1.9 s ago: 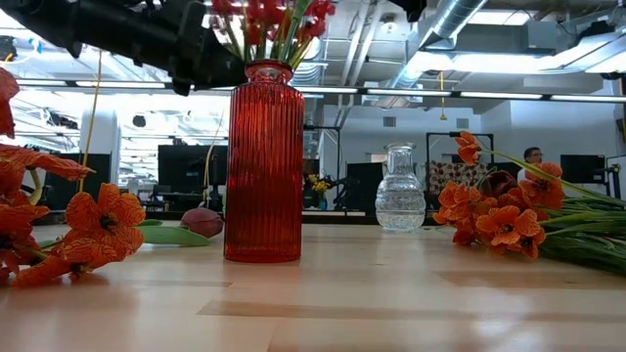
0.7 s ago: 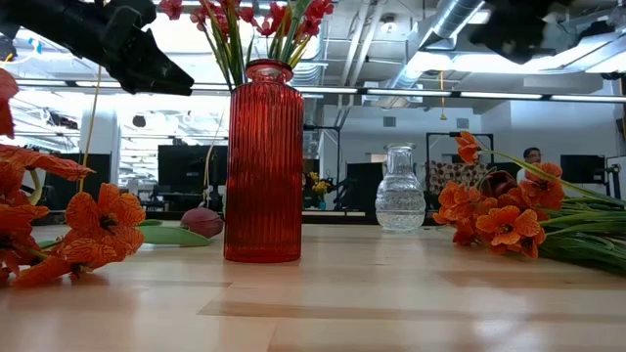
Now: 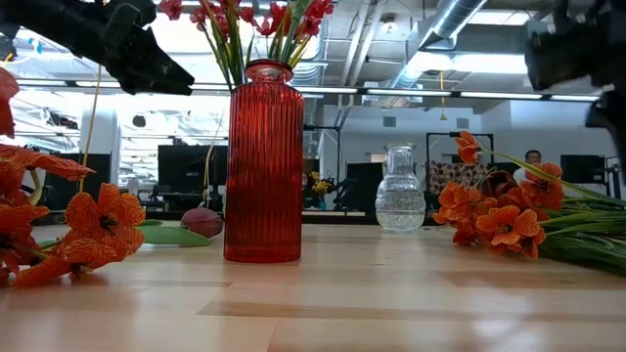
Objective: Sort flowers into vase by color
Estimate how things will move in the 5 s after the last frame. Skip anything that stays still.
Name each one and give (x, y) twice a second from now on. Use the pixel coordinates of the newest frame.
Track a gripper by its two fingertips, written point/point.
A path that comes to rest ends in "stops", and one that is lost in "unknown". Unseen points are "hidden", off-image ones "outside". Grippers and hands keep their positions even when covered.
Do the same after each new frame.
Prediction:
orange flower bunch: (550, 209) (549, 208) (548, 207) (547, 198) (528, 154) (489, 47) (458, 10) (411, 8) (388, 22) (388, 39) (381, 47)
dark red tulip: (528, 198) (532, 199) (536, 200) hidden hidden (452, 224) (399, 225) stops
robot's left gripper: (191, 92)/(192, 83) (191, 92)/(192, 83) (191, 93)/(192, 83) (191, 93)/(192, 83) (191, 93)/(192, 83) (191, 93)/(192, 83) (191, 93)/(192, 83) (191, 93)/(192, 83) (193, 107)/(196, 99) (202, 116)/(205, 110) (203, 119)/(206, 112)
robot's right gripper: outside outside outside outside outside (565, 81)/(563, 83) (449, 12)/(449, 13) (403, 18)/(404, 19) (384, 33)/(384, 34) (383, 63)/(383, 64) (379, 74)/(380, 75)

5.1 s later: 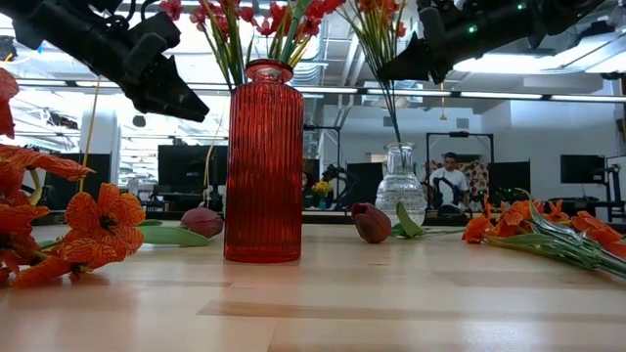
orange flower bunch: (379, 49) (379, 50) (380, 75) (383, 98) stops
robot's right gripper: (379, 74)/(380, 75) (379, 74)/(381, 76) (389, 91)/(392, 96) (424, 112)/(425, 115) (470, 140)/(471, 142) (458, 153)/(456, 157) (418, 146)/(411, 150) (421, 204)/(412, 201) (425, 219)/(416, 213) (428, 234)/(420, 227) (430, 232)/(425, 229)

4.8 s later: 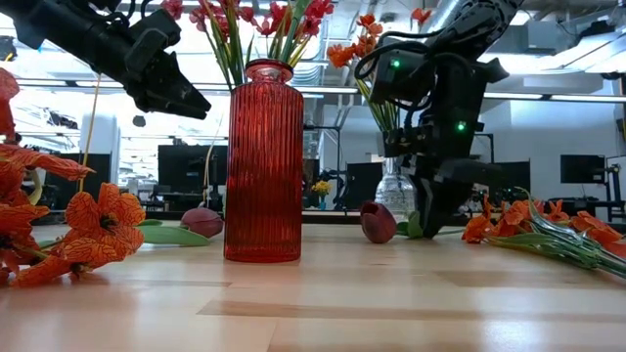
dark red tulip: (401, 224) (406, 223) (412, 229) (403, 226) (388, 224) (389, 224) (401, 226) (391, 217) (381, 207) (394, 135) (412, 47)
robot's right gripper: (430, 233)/(423, 228) (429, 232)/(428, 231) (433, 233)/(433, 233) (436, 235)/(430, 231) (421, 214)/(410, 209) (415, 221)/(406, 215) (426, 233)/(415, 228) (434, 233)/(432, 232) (433, 216)/(433, 216) (431, 138)/(431, 138) (420, 48)/(420, 48)

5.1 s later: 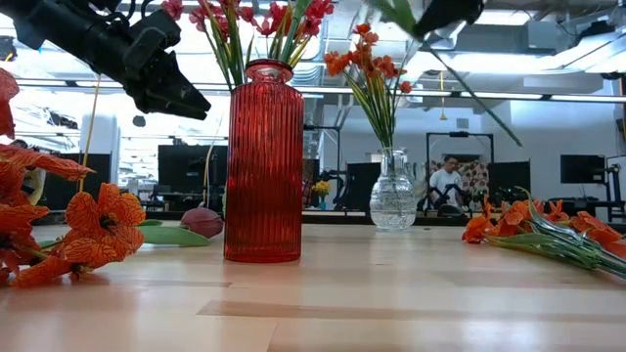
dark red tulip: (416, 29) hidden hidden hidden hidden hidden hidden (269, 4) (269, 4) (269, 6) (268, 14)
robot's right gripper: (418, 32)/(418, 32) outside outside outside outside outside outside outside outside outside outside

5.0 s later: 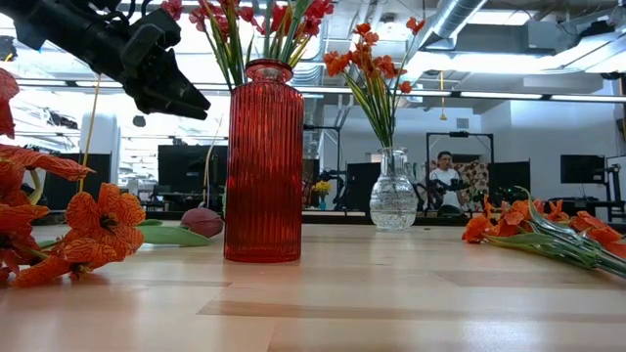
dark red tulip: (268, 15) (280, 36) (280, 46) stops
orange flower bunch: (44, 215) (44, 215) (44, 215) (44, 215) (44, 215) (44, 215) (61, 216) (79, 207) (99, 109) (122, 10) hidden
robot's left gripper: (205, 116)/(208, 107) (206, 114)/(206, 104) (186, 85)/(164, 60) (79, 54)/outside outside outside outside outside outside outside outside

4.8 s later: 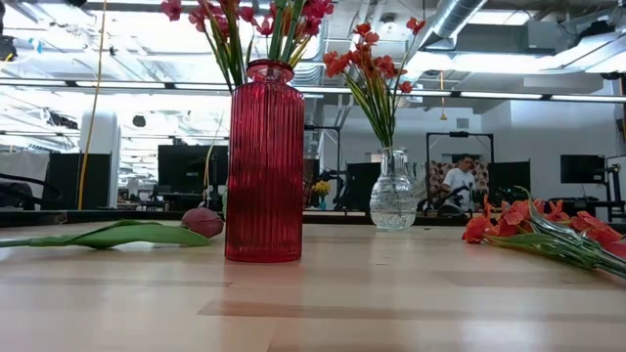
orange flower bunch: hidden hidden hidden hidden hidden hidden hidden (419, 8) (425, 16) (434, 25) (424, 44)
robot's right gripper: outside outside outside outside outside outside outside outside (424, 3)/(425, 4) (423, 46)/(425, 48) (404, 65)/(406, 67)

